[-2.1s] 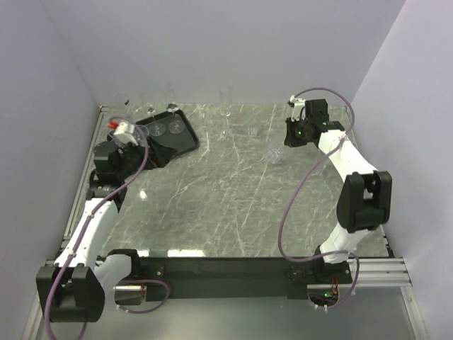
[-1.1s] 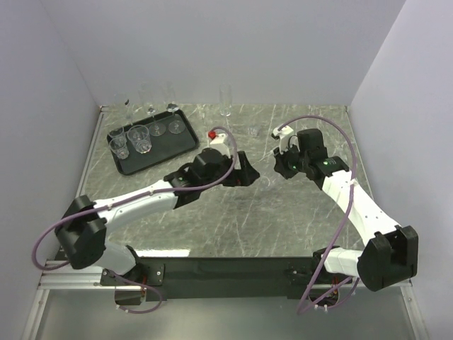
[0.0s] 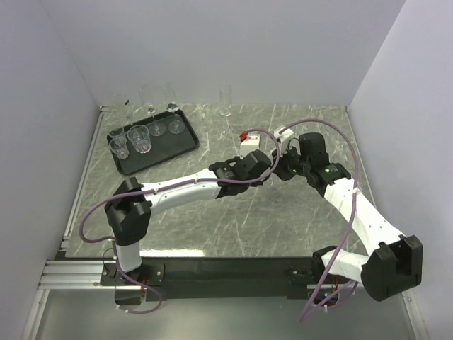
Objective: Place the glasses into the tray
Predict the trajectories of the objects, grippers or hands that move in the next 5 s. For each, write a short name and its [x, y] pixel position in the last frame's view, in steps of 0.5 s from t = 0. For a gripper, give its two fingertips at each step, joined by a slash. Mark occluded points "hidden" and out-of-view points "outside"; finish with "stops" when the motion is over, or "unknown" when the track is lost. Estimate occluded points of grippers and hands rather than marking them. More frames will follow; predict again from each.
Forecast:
clear glass tumbler: [265, 180] [253, 176] [204, 144] [175, 133] [165, 132] [164, 131] [163, 133] [161, 135] stops
robot's left gripper: [255, 174]/[255, 174] [239, 173]/[239, 174] [192, 146]/[192, 146] [162, 134]/[162, 134] [154, 133]/[154, 133] [153, 131]/[154, 131] [153, 134]/[153, 134] [151, 135]/[152, 135] [149, 135]/[151, 134] [148, 137]/[151, 136] [144, 133]/[149, 131]
robot's right gripper: [271, 169]/[273, 167] [275, 170]/[286, 160] [279, 169]/[290, 160] stops

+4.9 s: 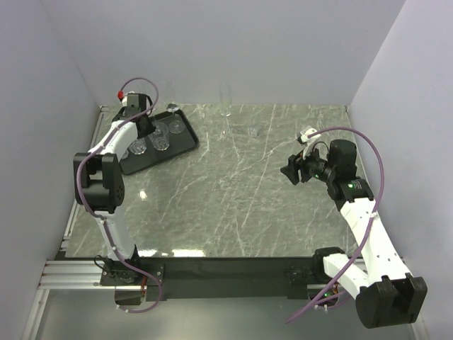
robot's left gripper: [145, 134]/[149, 131] [141, 132]/[151, 127] [150, 126]/[168, 118] [189, 121]/[205, 127] [204, 113]/[221, 119] [208, 100]/[225, 108] [212, 93]/[229, 102] [215, 88]/[232, 97] [218, 90]/[233, 98] [220, 87]/[235, 95] [224, 89]/[236, 95]

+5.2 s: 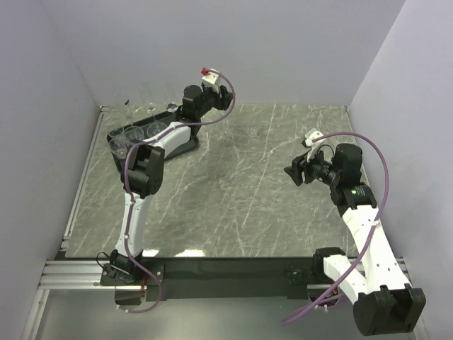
clear champagne flute: [226, 109] [226, 109] [222, 114] [214, 113] [197, 115] [184, 116] [179, 116] stops
robot's left gripper: [226, 89]/[235, 94] [226, 90]/[235, 95] [223, 94]/[232, 99] [215, 90]/[225, 96] [194, 92]/[205, 97] [179, 95]/[190, 99] [174, 95]/[185, 98] stops

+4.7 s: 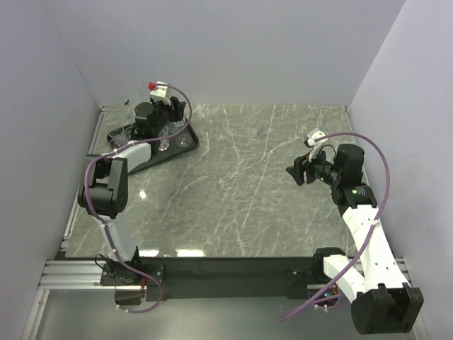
small clear glass: [253, 130] [253, 130] [253, 130] [253, 130] [253, 130] [253, 130] [253, 130] [253, 131] [253, 133] [254, 150] [249, 160]
robot's left gripper: [174, 99]/[185, 102] [171, 98]/[188, 103] [165, 97]/[187, 104] [145, 103]/[171, 109] [118, 135]/[145, 132] [118, 152]/[145, 147] [119, 152]/[146, 147] [120, 152]/[146, 148] [134, 149]/[159, 147] [177, 156]/[189, 148] [216, 172]/[227, 162]
robot's right gripper: [287, 168]/[299, 158] [287, 168]/[299, 158] [286, 168]/[298, 158] [283, 168]/[295, 158] [271, 135]/[281, 130] [261, 120]/[270, 120] [256, 121]/[265, 121] [255, 124]/[261, 124] [260, 129]/[260, 129] [258, 138]/[259, 138] [252, 155]/[252, 155]

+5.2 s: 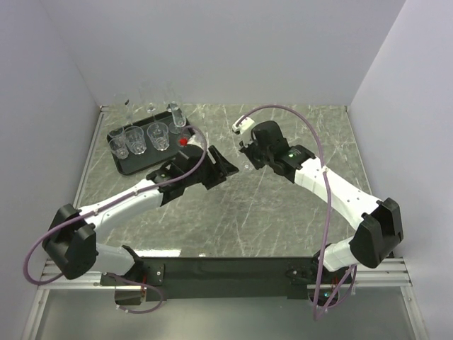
small clear glass: [246, 164] [246, 168] [245, 172] [223, 172] [179, 157] [154, 152] [144, 151] stops
robot's left gripper: [225, 178]/[237, 169] [236, 173]/[241, 169] [238, 174]/[240, 174] [225, 176]/[226, 175] [173, 163]/[174, 162] [148, 161]/[149, 160] [139, 158]/[140, 157] [140, 161]/[141, 160] [137, 162]/[141, 155] [120, 154]/[134, 135] [116, 156]/[136, 144]
robot's right gripper: [251, 156]/[251, 155] [251, 160]/[252, 160] [248, 166]/[252, 161] [259, 170]/[269, 158] [278, 170]/[290, 158] [280, 170]/[293, 158] [282, 169]/[295, 158] [283, 169]/[296, 157] [286, 168]/[299, 156] [289, 167]/[303, 156] [304, 157]/[322, 150]

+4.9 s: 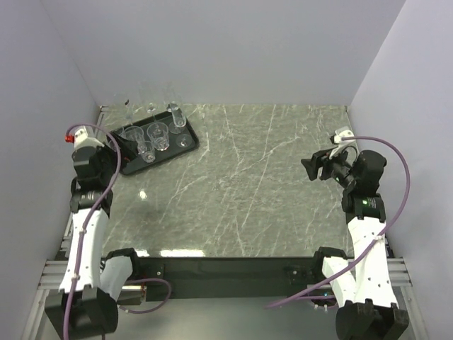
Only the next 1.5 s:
robot's left gripper: [116, 155]/[135, 142] [126, 156]/[150, 153] [119, 157]/[145, 153] [115, 158]/[141, 153]
robot's right gripper: [302, 159]/[319, 151] [329, 149]/[355, 153] [344, 157]/[371, 168] [349, 158]/[375, 170]

